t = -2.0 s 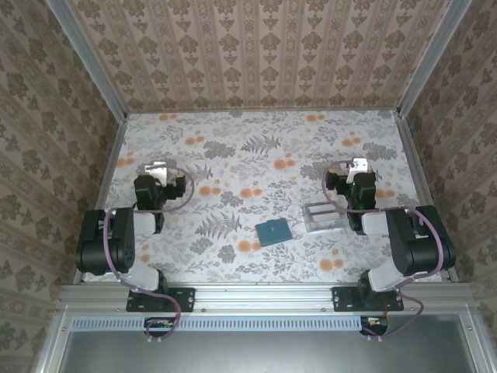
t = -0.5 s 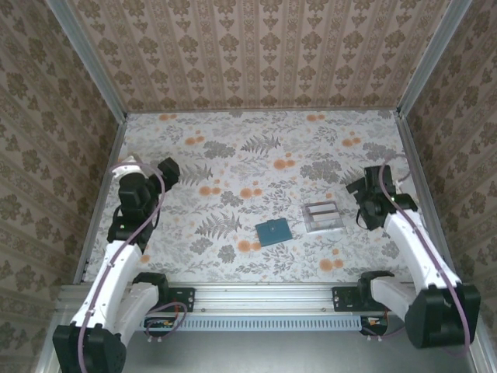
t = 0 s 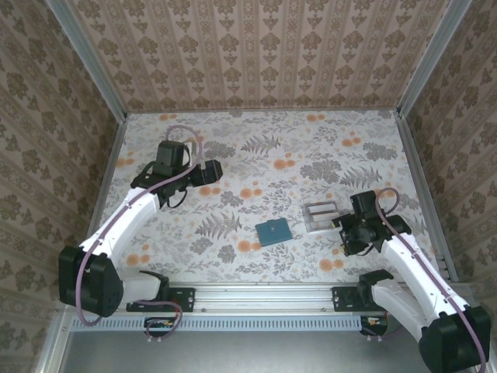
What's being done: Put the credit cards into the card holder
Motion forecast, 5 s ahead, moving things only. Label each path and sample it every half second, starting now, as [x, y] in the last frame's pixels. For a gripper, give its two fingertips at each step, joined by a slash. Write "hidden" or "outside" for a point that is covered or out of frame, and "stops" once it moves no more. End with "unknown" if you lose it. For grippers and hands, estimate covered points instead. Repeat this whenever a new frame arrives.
teal card holder wallet: [273, 232] [273, 232] [273, 232] [273, 232] [273, 232] [273, 232] [263, 232] [254, 233] [252, 233] [248, 232] [250, 228]
clear plastic card stand: [323, 217] [316, 214] [299, 201] [281, 182] [270, 173] stops
blue credit card: [323, 212] [316, 210] [299, 198] [280, 180] [268, 173] stops
robot's left gripper: [193, 175]/[218, 170] [193, 180]/[217, 174] [191, 181]/[216, 175] [189, 187]/[214, 181] [200, 200]/[224, 196] [230, 221]/[249, 221] [243, 227]/[256, 225] [209, 215]/[222, 207] [226, 240]/[237, 236] [234, 237]/[241, 234] [239, 229]/[239, 229]
robot's right gripper: [335, 227]/[342, 245] [322, 227]/[326, 238] [316, 213]/[316, 213] [292, 177]/[293, 177] [280, 174]/[292, 177] [284, 222]/[296, 222] [271, 235]/[280, 237] [258, 235]/[270, 234] [259, 234]/[270, 231] [258, 242]/[262, 242] [256, 241]/[264, 241]

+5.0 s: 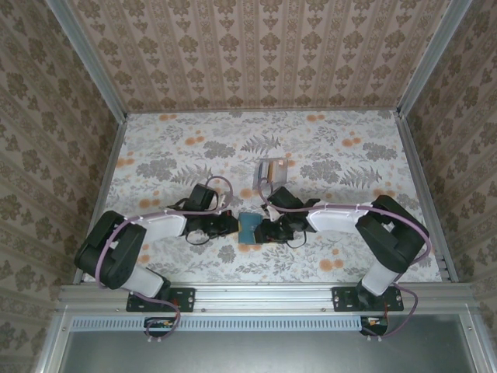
robot's left gripper: [239, 229]/[239, 229] [236, 221]/[236, 221] [237, 220]/[237, 220] [234, 222]/[236, 221] [229, 229]/[242, 223] [233, 224]/[245, 218] [235, 223]/[243, 219] [230, 219]/[235, 216] [230, 224]/[233, 222] [235, 225]/[235, 225] [236, 226]/[236, 226]
robot's right gripper: [256, 241]/[265, 241] [248, 223]/[260, 222] [247, 220]/[255, 219] [260, 221]/[260, 221] [256, 217]/[257, 217] [252, 215]/[252, 215] [251, 214]/[251, 214] [269, 214]/[270, 214] [281, 223]/[290, 224] [271, 228]/[283, 231] [270, 228]/[278, 231]

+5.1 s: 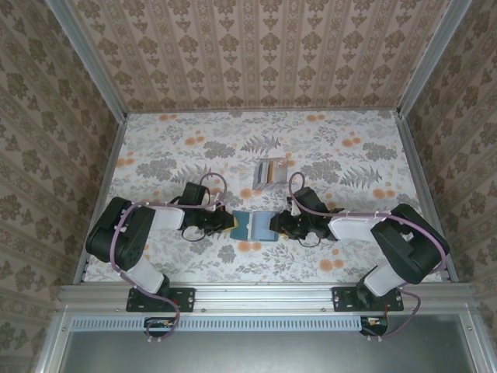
robot's left gripper: [236, 226]/[236, 226] [235, 225]/[236, 225] [236, 225]/[236, 225] [236, 225]/[236, 225] [235, 225]/[235, 225] [235, 225]/[235, 225] [235, 225]/[235, 225] [232, 220]/[237, 217] [235, 218]/[238, 216] [239, 216]/[239, 216] [242, 214]/[242, 214]
robot's right gripper: [269, 228]/[276, 231] [266, 225]/[270, 228] [261, 223]/[266, 226] [255, 220]/[264, 226] [257, 220]/[265, 225] [257, 217]/[265, 222] [252, 221]/[258, 225] [256, 225]/[258, 227] stops

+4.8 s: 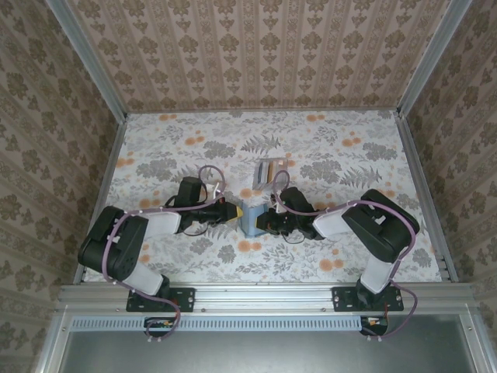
robot's right gripper: [255, 226]/[256, 226] [250, 224]/[255, 227] [246, 222]/[255, 227] [243, 223]/[253, 227] [245, 226]/[252, 229] [247, 227]/[251, 229] [246, 225]/[252, 227] [248, 226]/[251, 227] [248, 224]/[251, 225] [252, 225]/[255, 226] [254, 226]/[260, 228]

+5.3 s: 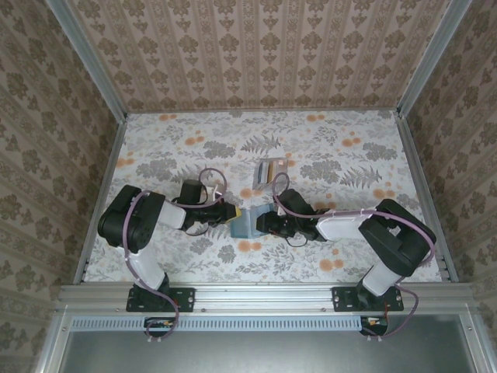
robot's left gripper: [239, 215]/[240, 215] [239, 215]/[242, 213] [232, 216]/[238, 214] [231, 218]/[237, 216] [230, 218]/[236, 216] [228, 216]/[237, 214] [216, 212]/[226, 210] [208, 209]/[221, 206] [222, 228]/[233, 227] [224, 233]/[233, 232] [224, 232]/[233, 232]
robot's right gripper: [257, 226]/[266, 229] [271, 218]/[285, 218] [258, 223]/[263, 222] [264, 228]/[269, 227] [267, 227]/[273, 228] [271, 201]/[283, 202] [266, 165]/[281, 166] [264, 166]/[281, 167] [262, 170]/[278, 172] [258, 170]/[273, 172] [260, 171]/[268, 172]

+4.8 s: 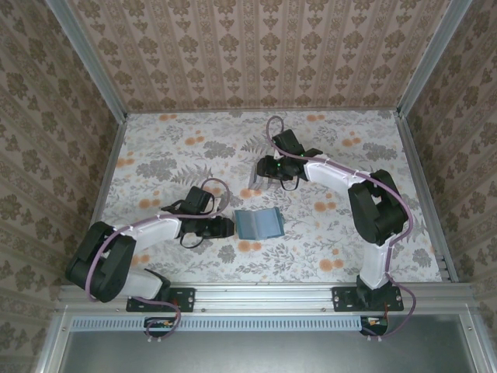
blue credit card: hidden hidden [262, 170] [268, 179] [267, 210] [262, 225] [258, 226] [253, 223] [248, 224] stops
robot's right gripper: [259, 171]/[270, 173] [260, 169]/[266, 171] [262, 170]/[263, 170] [276, 179]/[276, 179] [273, 216]/[273, 216] [268, 229]/[268, 229] [264, 226]/[265, 226] [263, 220]/[263, 220] [257, 225]/[257, 225] [255, 229]/[255, 229] [252, 229]/[254, 230]

